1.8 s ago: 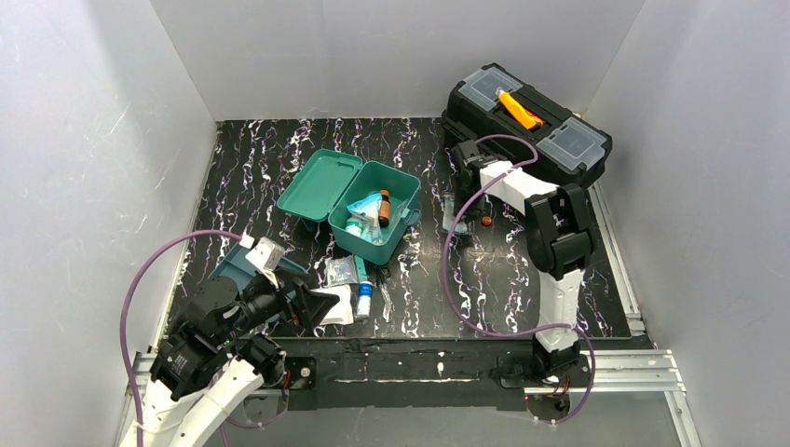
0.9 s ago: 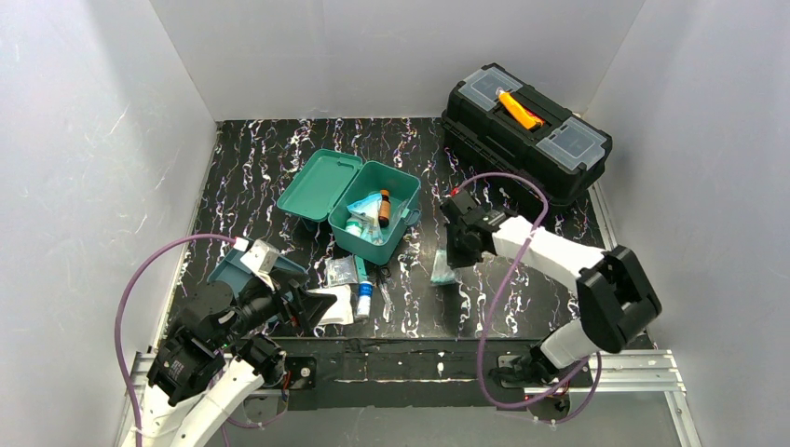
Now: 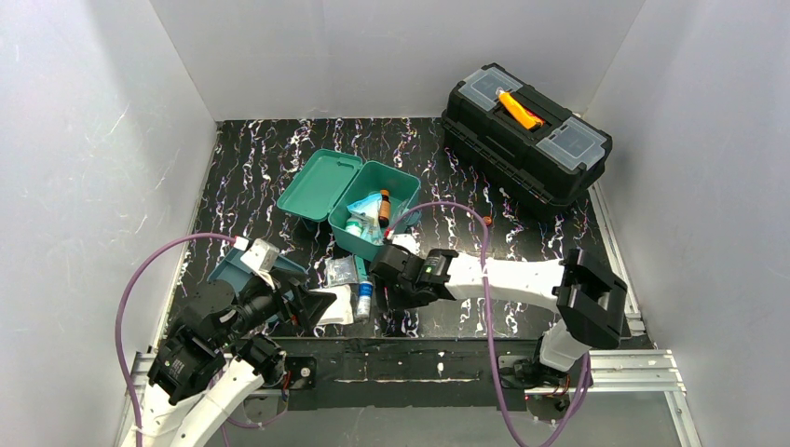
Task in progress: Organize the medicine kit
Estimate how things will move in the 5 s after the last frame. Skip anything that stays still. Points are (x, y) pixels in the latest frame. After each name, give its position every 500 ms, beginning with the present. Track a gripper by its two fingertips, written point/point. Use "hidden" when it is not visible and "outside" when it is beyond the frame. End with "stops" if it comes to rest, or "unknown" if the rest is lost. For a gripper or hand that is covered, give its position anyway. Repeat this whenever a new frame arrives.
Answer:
white bottle with blue label: (364, 300) (363, 302) (362, 303) (364, 301) (374, 298) (388, 284) (390, 229) (389, 207) (386, 212) (384, 220) (384, 220)
robot's right gripper: (378, 307)/(405, 304) (360, 304)/(387, 306) (352, 301)/(374, 303) (362, 303)/(362, 303) (380, 304)/(380, 304) (391, 290)/(391, 290) (394, 230)/(394, 230) (389, 209)/(389, 209) (383, 204)/(394, 210) (379, 210)/(395, 217) (353, 284)/(377, 282)

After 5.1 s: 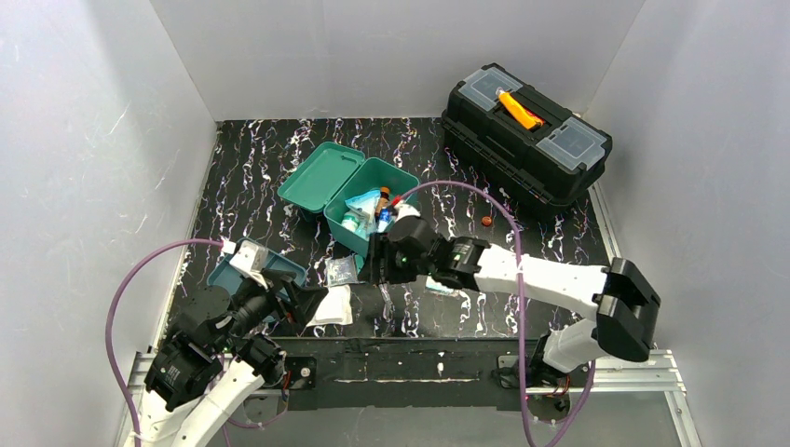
white gauze pad: (330, 305) (330, 305) (330, 305) (326, 305) (333, 310) (350, 302) (370, 269) (376, 248) (375, 236) (373, 225) (371, 221)
robot's left gripper: (297, 270)/(326, 288) (286, 270)/(318, 280) (284, 270)/(316, 279) (283, 270)/(315, 279) (281, 270)/(313, 278) (274, 271)/(306, 278) stops
robot's right gripper: (359, 275)/(382, 274) (335, 300)/(359, 297) (324, 303)/(347, 300) (334, 304)/(339, 304) (349, 310)/(349, 310) (365, 297)/(365, 297) (389, 257)/(389, 257) (395, 191)/(395, 191) (386, 186)/(386, 186) (381, 213)/(381, 213) (377, 223)/(377, 223)

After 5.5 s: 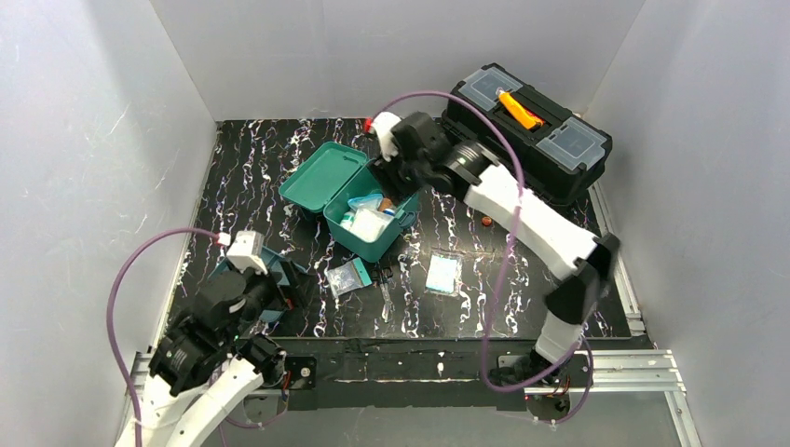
clear bag with teal strip: (348, 277) (348, 277) (348, 277) (348, 277) (348, 276) (348, 274) (348, 272) (348, 271) (343, 277) (342, 273) (357, 223)
robot's left gripper: (284, 270)/(318, 275) (306, 282)/(340, 278) (314, 291)/(345, 280) (317, 291)/(344, 279) (316, 287)/(338, 276) (325, 278)/(341, 274) (336, 275)/(341, 274) (338, 277)/(342, 277) (325, 300)/(328, 300) (327, 249)/(330, 248) (354, 206)/(357, 206)
robot's right gripper: (384, 194)/(403, 178) (422, 243)/(446, 230) (425, 272)/(448, 263) (425, 278)/(446, 270) (426, 284)/(446, 276) (426, 285)/(446, 277) (428, 288)/(448, 280) (431, 290)/(451, 283) (433, 286)/(453, 278) (439, 283)/(460, 275) (445, 278)/(470, 270)

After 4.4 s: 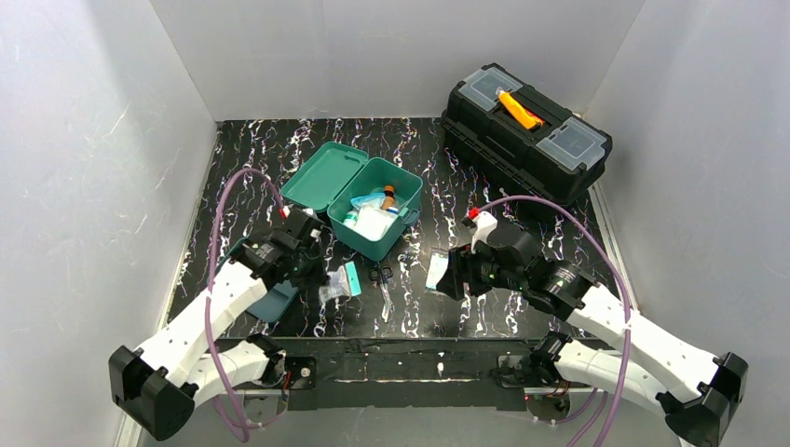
clear bag with teal strip: (339, 283) (355, 228) (366, 214) (377, 203) (386, 194) (386, 194) (386, 194) (386, 194) (386, 194) (389, 201) (392, 207)
robot's left gripper: (325, 281)/(328, 281) (337, 224)/(340, 223) (364, 199)/(367, 199) (372, 188)/(375, 188) (367, 194)/(384, 190) (351, 192)/(371, 189) (338, 225)/(359, 221) (341, 233)/(361, 227) (348, 231)/(353, 229) (341, 225)/(341, 225) (337, 226)/(343, 225)
robot's right gripper: (436, 285)/(456, 277) (442, 281)/(465, 272) (446, 280)/(471, 273) (449, 285)/(474, 279) (447, 286)/(473, 280) (450, 284)/(477, 278) (450, 287)/(478, 282) (451, 289)/(479, 285) (450, 290)/(477, 287) (445, 294)/(472, 289) (429, 305)/(454, 298)

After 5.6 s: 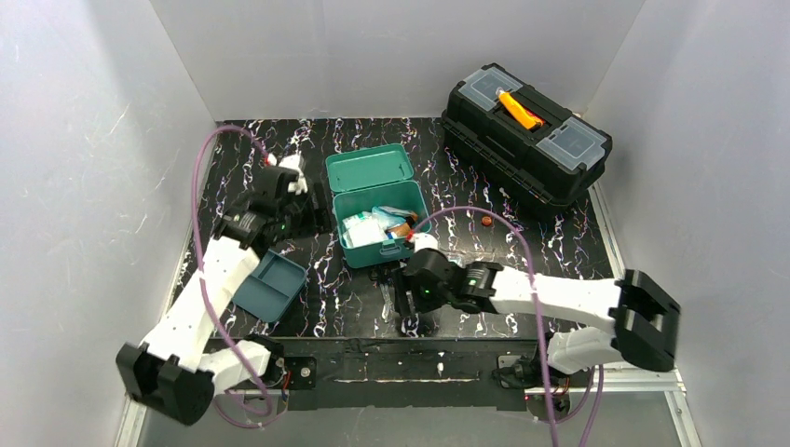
black-handled scissors: (384, 290) hidden hidden hidden hidden hidden (390, 317) stops
robot's left gripper: (310, 225)/(335, 223) (294, 262)/(328, 263) (296, 265)/(328, 268) stops
robot's right gripper: (395, 307)/(422, 299) (380, 300)/(400, 295) (380, 300)/(393, 297) (382, 299)/(388, 298) (385, 309)/(390, 308) (392, 322)/(396, 321) (387, 326)/(410, 321) (392, 334)/(415, 332) (383, 340)/(405, 341) (385, 343)/(398, 346) (390, 345)/(392, 345)

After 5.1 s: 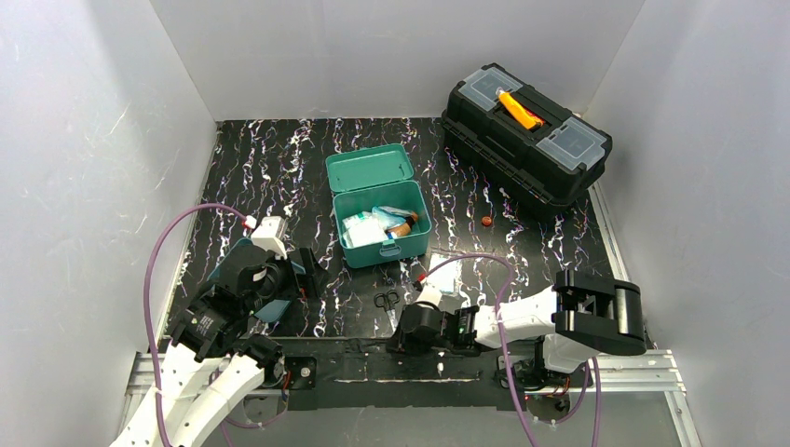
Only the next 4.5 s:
black-handled scissors: (390, 315) (392, 309) (388, 311) (379, 330) (370, 345) (360, 348) (362, 345) (364, 343) (366, 336) (371, 281)
robot's left gripper: (297, 269)/(330, 274) (298, 269)/(331, 274) (315, 273)/(343, 284) (338, 295)/(352, 318) (349, 318)/(349, 343) (348, 331)/(346, 345) (349, 335)/(346, 349) (350, 339)/(350, 340) (354, 317)/(355, 317) (365, 250)/(366, 250)
robot's right gripper: (388, 344)/(393, 346) (390, 343)/(390, 343) (391, 345)/(391, 345) (396, 375)/(396, 375) (386, 386)/(386, 386) (385, 387)/(385, 387) (385, 385)/(385, 385) (385, 385)/(385, 385) (401, 353)/(408, 330) (432, 308)/(451, 288)

